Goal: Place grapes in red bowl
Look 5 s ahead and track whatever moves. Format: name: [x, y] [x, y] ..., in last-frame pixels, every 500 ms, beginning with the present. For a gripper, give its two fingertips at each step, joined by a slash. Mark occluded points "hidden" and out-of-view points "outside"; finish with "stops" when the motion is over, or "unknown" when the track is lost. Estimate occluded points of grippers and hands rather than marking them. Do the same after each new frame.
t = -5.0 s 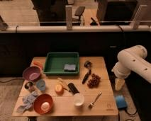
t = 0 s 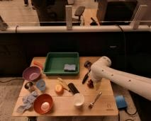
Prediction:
robot's right gripper: [95, 88]/[88, 74] [94, 89]/[87, 75] [93, 90]/[86, 76] [92, 90]/[86, 76] [91, 90]/[85, 77] [90, 90]/[84, 77] [89, 90]/[83, 77] [88, 90]/[82, 77] [93, 89]/[85, 76] [96, 87]/[88, 75] [98, 86]/[90, 74]

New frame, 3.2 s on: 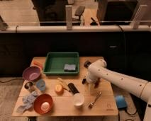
bunch of dark red grapes: [94, 81] [94, 81] [94, 81] [94, 81] [94, 81] [94, 81] [94, 81] [94, 79] [93, 77] [91, 74] [90, 72]
robot's right gripper: [89, 90]/[83, 77] [90, 90]/[83, 77] [94, 88]/[87, 76] [97, 87]/[89, 74] [99, 86]/[90, 74] [95, 84]/[91, 78] [93, 82]/[93, 81] [94, 81]/[93, 80] [95, 79]/[94, 78] [96, 77]/[96, 76] [93, 73]/[93, 72]

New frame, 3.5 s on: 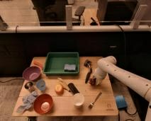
bunch of dark red grapes: [94, 79] [93, 77] [91, 74] [90, 72] [89, 69] [88, 67] [86, 64] [84, 62] [82, 61] [79, 60] [77, 58]
robot's right gripper: [94, 81]/[93, 80] [95, 79]/[94, 78] [96, 77]/[96, 76] [93, 73]/[93, 72] [91, 70]/[90, 69] [88, 67]/[87, 66] [86, 64]/[85, 63] [84, 62]/[83, 61] [81, 59]/[81, 58] [78, 57]/[77, 56] [74, 56]/[74, 55]

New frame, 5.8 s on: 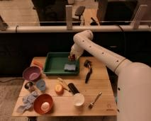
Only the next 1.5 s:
bunch of dark red grapes: [73, 56] [71, 60] [69, 64] [67, 67]
robot's right gripper: [73, 57]/[72, 56] [71, 61]/[70, 60] [68, 63]/[67, 63] [66, 66]/[65, 66]

